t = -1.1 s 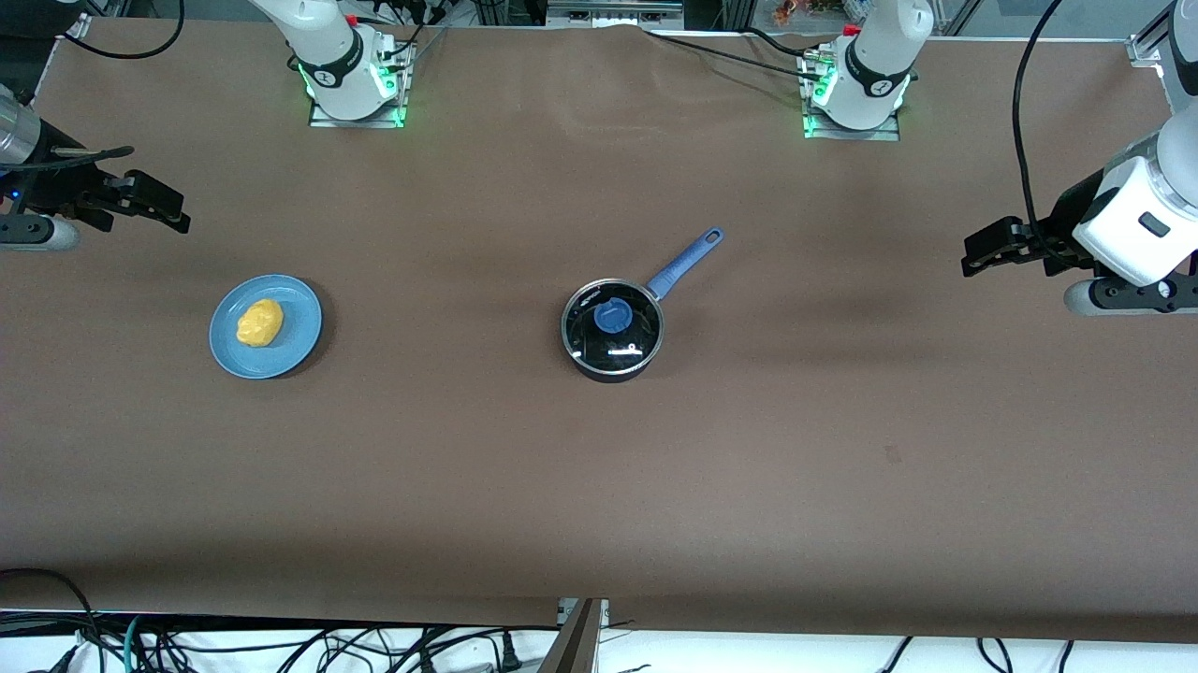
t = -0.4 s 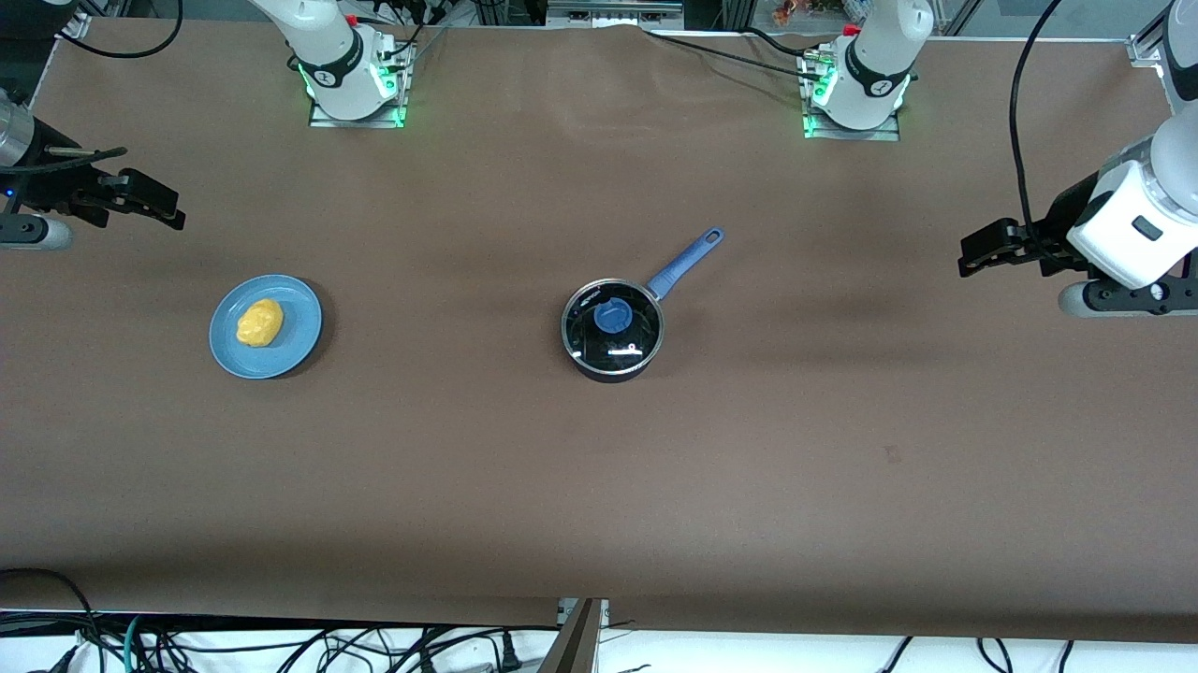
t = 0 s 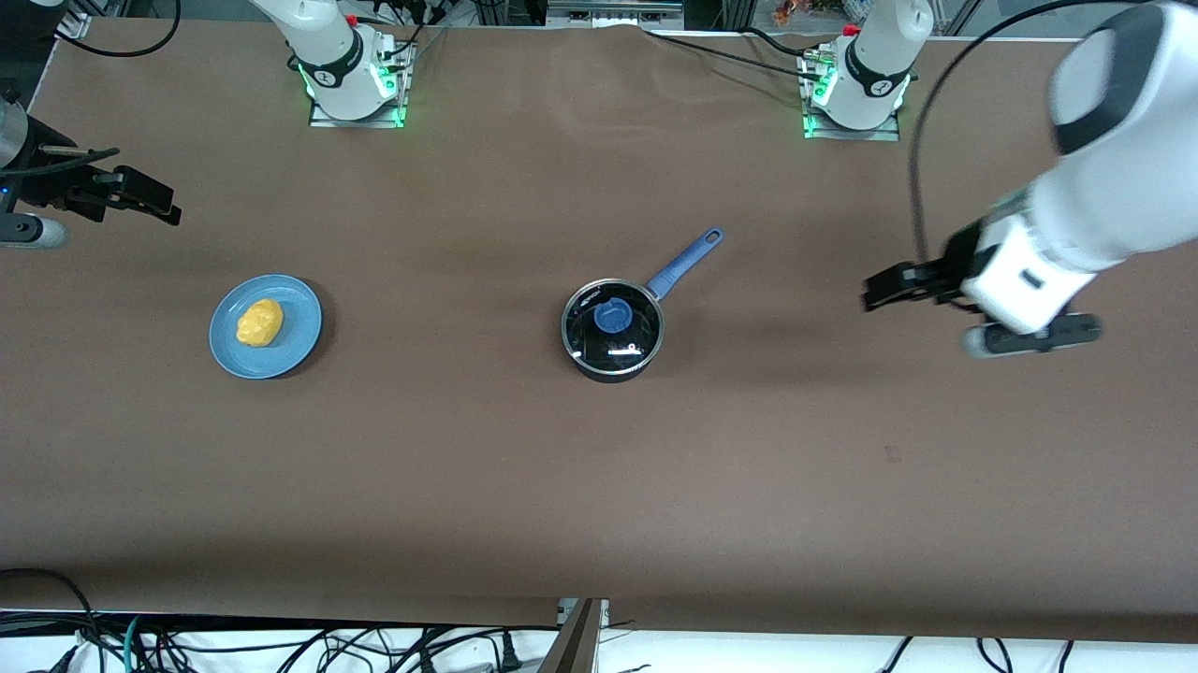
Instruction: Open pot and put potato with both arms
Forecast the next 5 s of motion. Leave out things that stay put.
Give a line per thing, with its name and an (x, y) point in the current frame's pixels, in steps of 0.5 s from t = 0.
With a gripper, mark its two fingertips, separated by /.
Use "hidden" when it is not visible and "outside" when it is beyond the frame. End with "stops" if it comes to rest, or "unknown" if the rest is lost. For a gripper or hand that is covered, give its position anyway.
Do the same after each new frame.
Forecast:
glass lid with blue knob: (612, 327) (612, 327) (612, 327) (612, 327) (612, 327) (612, 327) (616, 331) (728, 371) (895, 394) (927, 392) (928, 386)
robot's left gripper: (867, 302)/(932, 295) (678, 333)/(735, 310) (614, 350)/(663, 326) (595, 342)/(642, 319) (592, 333)/(635, 313) (597, 330)/(629, 315) (598, 330)/(632, 316) (719, 375)/(759, 371) (887, 396)/(924, 403) (919, 390)/(954, 401) (922, 383)/(955, 393)
robot's right gripper: (105, 215)/(175, 218) (106, 214)/(175, 217) (107, 212)/(176, 215) (108, 211)/(177, 214) (110, 207)/(179, 211) (110, 207)/(179, 210) (111, 206)/(179, 209) (129, 221)/(194, 225) (146, 275)/(203, 284) (215, 315)/(263, 326) (238, 317)/(281, 327)

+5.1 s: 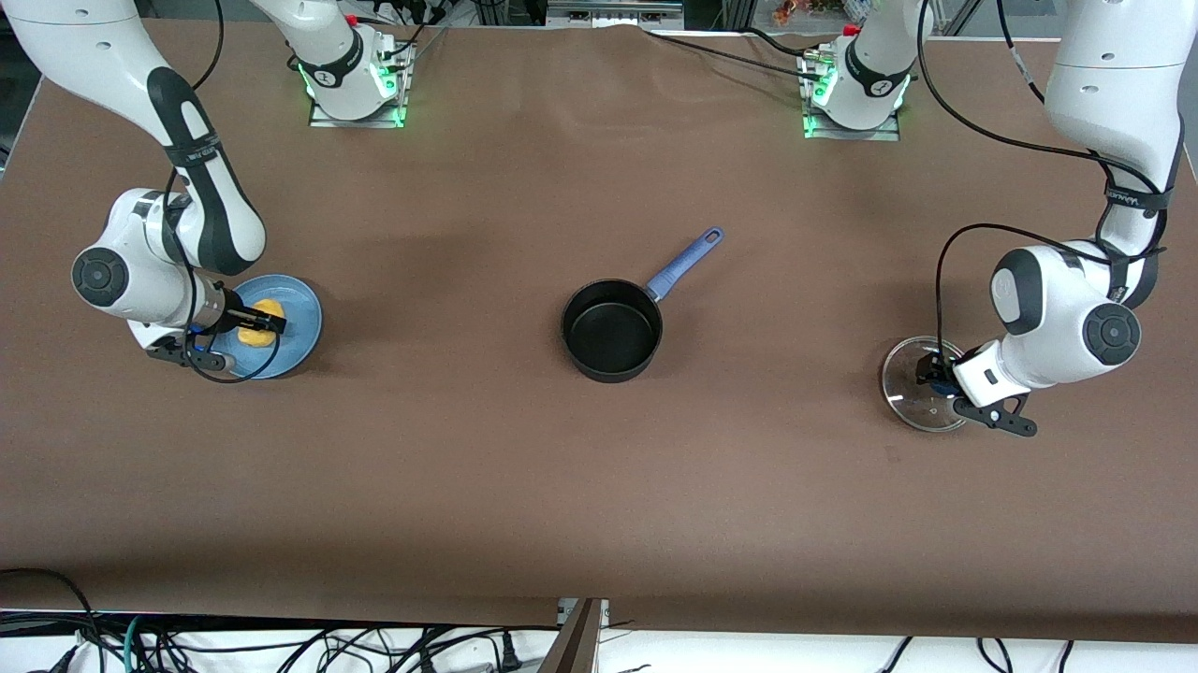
yellow potato: (260, 322) (252, 312) (390, 314) (529, 315) (583, 324) (606, 334) stops
robot's left gripper: (921, 381)/(955, 392) (927, 379)/(978, 396) (991, 321)/(1055, 330) (1012, 260)/(1083, 262) stops
robot's right gripper: (243, 318)/(279, 327) (236, 308)/(269, 315) (317, 290)/(350, 307) (507, 303)/(532, 328) (595, 313)/(616, 336) (600, 319)/(623, 342) (593, 314)/(629, 345) (486, 296)/(530, 332) (260, 279)/(320, 303) (167, 260)/(233, 271) (132, 249)/(199, 251)

